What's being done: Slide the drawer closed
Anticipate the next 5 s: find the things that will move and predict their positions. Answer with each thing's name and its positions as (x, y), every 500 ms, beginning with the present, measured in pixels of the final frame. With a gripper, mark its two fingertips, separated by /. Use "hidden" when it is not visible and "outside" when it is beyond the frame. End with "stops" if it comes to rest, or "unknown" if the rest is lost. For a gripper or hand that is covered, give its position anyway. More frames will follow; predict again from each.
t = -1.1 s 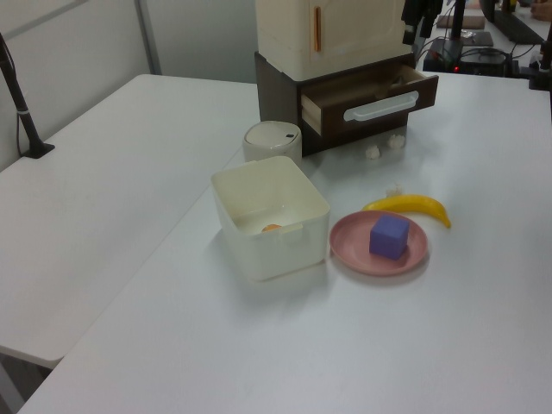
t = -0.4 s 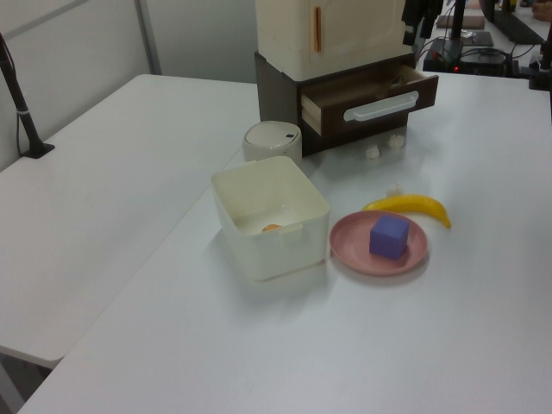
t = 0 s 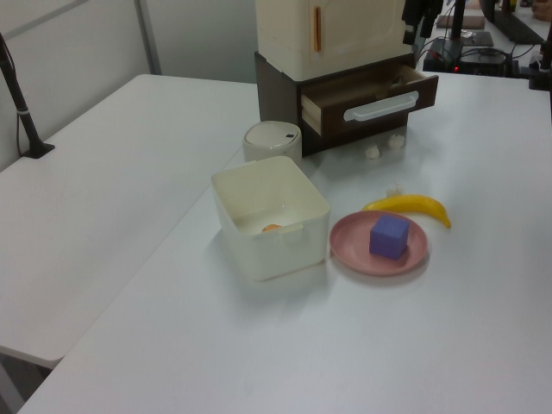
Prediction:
dark brown drawer with white handle: (369, 100) (369, 100) (369, 100) (369, 100) (369, 100) (368, 99) (363, 94) (355, 87) (350, 83) stops
gripper: (424, 37)/(408, 44) (434, 40)/(416, 46) (442, 50)/(427, 55) (444, 82)/(443, 82) (427, 111)/(427, 111) (404, 132)/(404, 132) (385, 130)/(384, 130) (377, 106)/(377, 106) (378, 98)/(378, 98) (391, 97)/(390, 97) (431, 52)/(430, 52)

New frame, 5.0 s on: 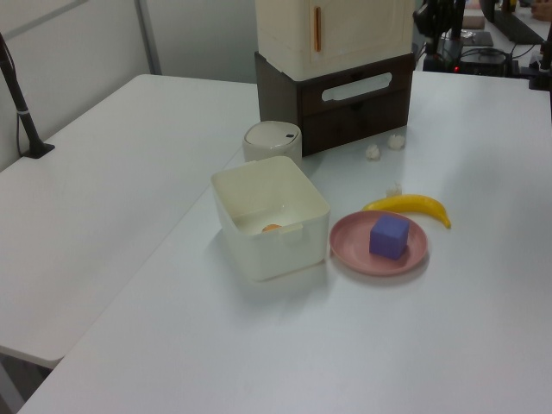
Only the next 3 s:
gripper: (429, 54)/(429, 54) (425, 62)/(425, 62) (427, 60)/(422, 63) (435, 40)/(420, 48) (439, 29)/(424, 37) stops

